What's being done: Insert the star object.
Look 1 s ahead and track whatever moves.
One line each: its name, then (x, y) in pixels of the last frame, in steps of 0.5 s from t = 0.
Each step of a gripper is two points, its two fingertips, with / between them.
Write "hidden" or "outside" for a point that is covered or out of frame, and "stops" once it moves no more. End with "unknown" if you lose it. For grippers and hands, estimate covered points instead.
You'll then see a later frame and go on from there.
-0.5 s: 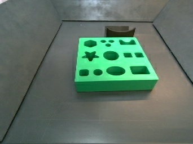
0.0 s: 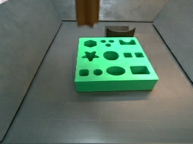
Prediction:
brown star peg: (87, 5) (81, 28) (93, 42)
robot gripper: outside (71, 25)/(88, 28) (84, 39)/(98, 44)

